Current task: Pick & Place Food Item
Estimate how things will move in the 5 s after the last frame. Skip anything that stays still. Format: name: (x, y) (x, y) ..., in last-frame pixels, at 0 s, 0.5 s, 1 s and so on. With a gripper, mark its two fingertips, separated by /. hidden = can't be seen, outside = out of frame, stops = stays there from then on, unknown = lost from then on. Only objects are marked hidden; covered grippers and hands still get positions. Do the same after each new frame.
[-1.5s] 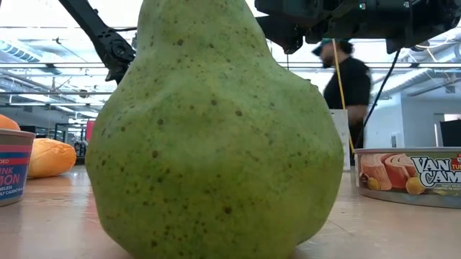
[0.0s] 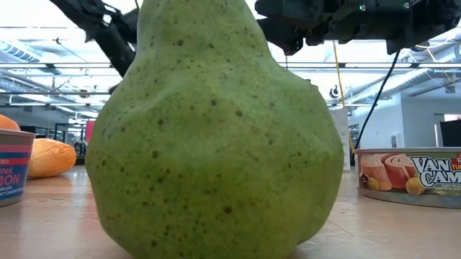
left gripper: (148, 122)/(176, 112) (116, 130)/(149, 124) (84, 138)/(121, 136) (81, 141)/(118, 135) (101, 122)/(128, 110) (125, 78)/(134, 60) (145, 56)/(148, 35) (156, 73)/(161, 54) (157, 88)/(164, 70) (158, 91)/(165, 73) (158, 92)/(166, 74)
right gripper: (234, 19)/(241, 29) (234, 19)/(241, 29) (234, 19)/(241, 29) (234, 19)/(241, 29) (237, 21)/(244, 29) (269, 33)/(275, 36) (385, 86)/(384, 73) (460, 137)/(434, 113) (399, 130)/(388, 86) (418, 140)/(405, 105) (460, 155)/(436, 137)

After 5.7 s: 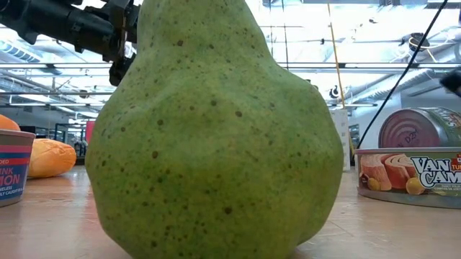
tall green-label can: (425, 140) (431, 140) (431, 140) (426, 142) (417, 143) (407, 142) (397, 142) (381, 145) (378, 147) (383, 147) (370, 123)
right gripper: (460, 108)/(441, 81) outside (435, 102)/(439, 68) (448, 114)/(437, 80) (444, 126)/(429, 91) (423, 131)/(417, 97) (413, 142)/(411, 109) (420, 148)/(416, 130) (404, 132)/(408, 122) (391, 131)/(397, 119) (375, 110)/(381, 96)

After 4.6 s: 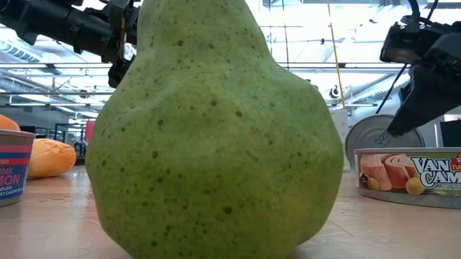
tall green-label can: (384, 147) (366, 117) (271, 48) hidden hidden hidden hidden hidden hidden hidden hidden
Van Camp's tuna can: (422, 177) (422, 177) (422, 177) (422, 177) (422, 177) (422, 177) (422, 177) (422, 177) (417, 176) (394, 154) (367, 88)
left gripper: (158, 92)/(166, 74) (158, 92)/(166, 74) (158, 92)/(166, 74) (158, 92)/(166, 74) (158, 93)/(165, 75) (158, 94)/(165, 76) (156, 95)/(164, 77) (155, 105)/(164, 88) stops
right gripper: (389, 133)/(395, 121) (372, 104)/(377, 90) (277, 46)/(284, 40) (253, 116)/(257, 107) (256, 132)/(245, 112) (263, 76)/(249, 68) (432, 18)/(393, 40) (460, 165)/(443, 158) (460, 177)/(441, 167) (452, 152)/(426, 145) (395, 41)/(377, 46)

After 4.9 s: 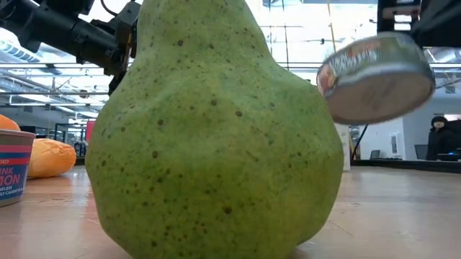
Van Camp's tuna can: (375, 78) (334, 125) (318, 143) (318, 143) (307, 102) (292, 46) hidden hidden hidden hidden hidden
right gripper: (415, 40)/(393, 47) (314, 43)/(314, 42) (308, 45)/(293, 49) (339, 86)/(301, 67) (331, 83)/(300, 57) (307, 50)/(292, 40) (276, 86)/(268, 76) (245, 122)/(243, 112) (260, 126)/(242, 110) (274, 129)/(241, 108) (281, 121)/(254, 102)

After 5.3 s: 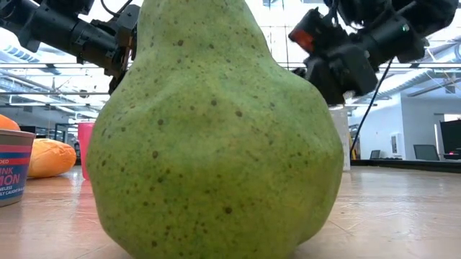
golden toy bread loaf: (45, 158) (45, 158) (45, 158) (45, 158) (45, 158) (45, 158) (45, 158) (45, 158) (45, 158) (39, 158) (32, 158)
left gripper: (156, 106)/(165, 89) (156, 106)/(165, 89) (156, 106)/(165, 89) (156, 106)/(165, 89) (156, 106)/(165, 89) (163, 82)/(169, 63) (169, 58)/(173, 36) (91, 114)/(109, 92) (16, 140)/(60, 143) (15, 166)/(60, 171) (16, 170)/(41, 174)
right gripper: (285, 115)/(263, 97) (283, 65)/(286, 75) (288, 67)/(292, 79) (295, 73)/(297, 84) (316, 90)/(311, 97) (314, 77)/(307, 88) (313, 63)/(303, 78) (311, 67)/(303, 80) stops

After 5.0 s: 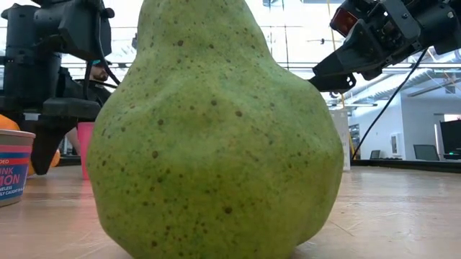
left gripper: (16, 170)/(41, 174) (96, 130)/(115, 130) (176, 90)/(189, 86) (175, 95)/(193, 88) (173, 99)/(197, 89) (137, 90)/(160, 82) (49, 72)/(58, 77) (5, 134)/(11, 144) (0, 153)/(6, 164) (0, 159)/(5, 170) (4, 159)/(10, 168)

